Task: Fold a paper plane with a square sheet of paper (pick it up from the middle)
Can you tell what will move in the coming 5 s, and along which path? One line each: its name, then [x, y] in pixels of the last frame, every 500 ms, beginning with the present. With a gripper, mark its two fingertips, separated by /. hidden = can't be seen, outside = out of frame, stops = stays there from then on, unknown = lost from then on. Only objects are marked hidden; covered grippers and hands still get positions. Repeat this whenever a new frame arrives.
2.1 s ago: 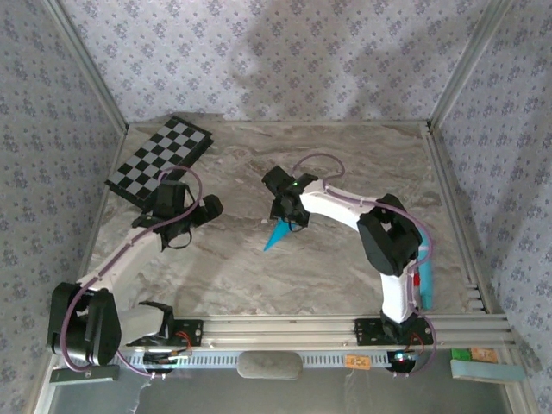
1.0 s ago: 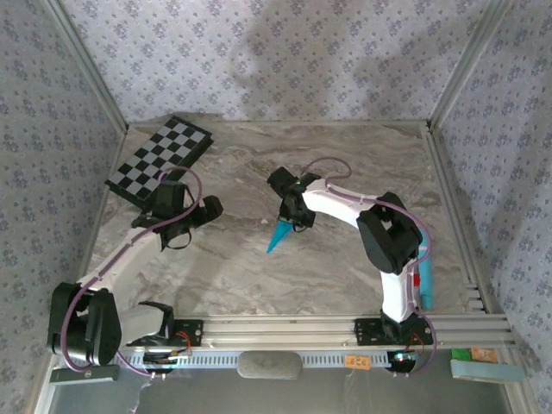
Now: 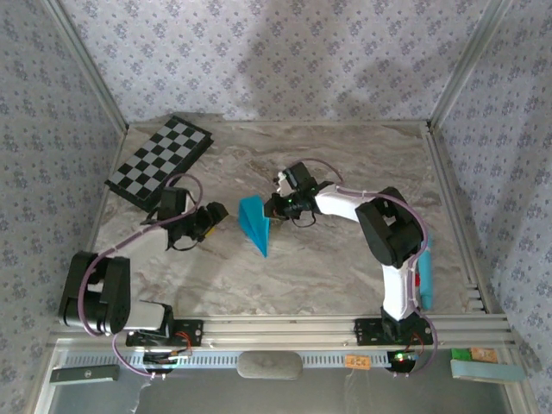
blue paper plane: [254, 222] [256, 222] [260, 218] [263, 214] [264, 216] [263, 217] [263, 219] [263, 219] [262, 218] [268, 219] [287, 192]
robot's left gripper: [215, 227]/[227, 214] [237, 227]/[245, 219] [245, 221]/[245, 221] [246, 214]/[246, 214] [247, 217]/[247, 217] [249, 217]/[249, 217] [250, 217]/[250, 217] [250, 216]/[250, 216] [250, 216]/[250, 216] [247, 217]/[250, 214] [229, 217]/[241, 207]
robot's right gripper: [264, 215]/[266, 215] [266, 215]/[268, 215] [269, 217]/[271, 218] [279, 211]/[281, 212] [283, 215]/[288, 217] [271, 218]/[285, 217] [256, 226]/[271, 223] [257, 226]/[269, 224] [265, 227]/[271, 226] [270, 226]/[272, 226] [292, 201]/[294, 201]

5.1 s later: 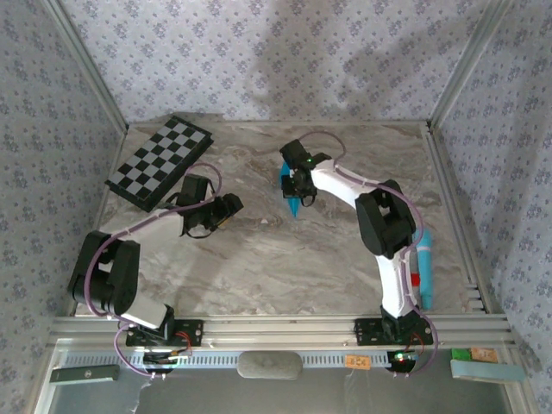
robot's left gripper: [227, 219]/[241, 207] [215, 223]/[237, 208] [214, 224]/[236, 209] [213, 224]/[236, 208] [213, 224]/[236, 208] [213, 224]/[236, 208] [213, 224]/[236, 209] [206, 217]/[230, 202] [161, 182]/[190, 168] [135, 205]/[165, 192] [152, 198]/[181, 195]
robot's right gripper: [292, 194]/[294, 194] [291, 185]/[294, 185] [292, 186]/[295, 186] [291, 187]/[296, 187] [289, 187]/[298, 187] [292, 186]/[301, 186] [292, 187]/[302, 186] [291, 176]/[304, 175] [337, 145]/[370, 150] [390, 196]/[420, 206] [374, 199]/[404, 204]

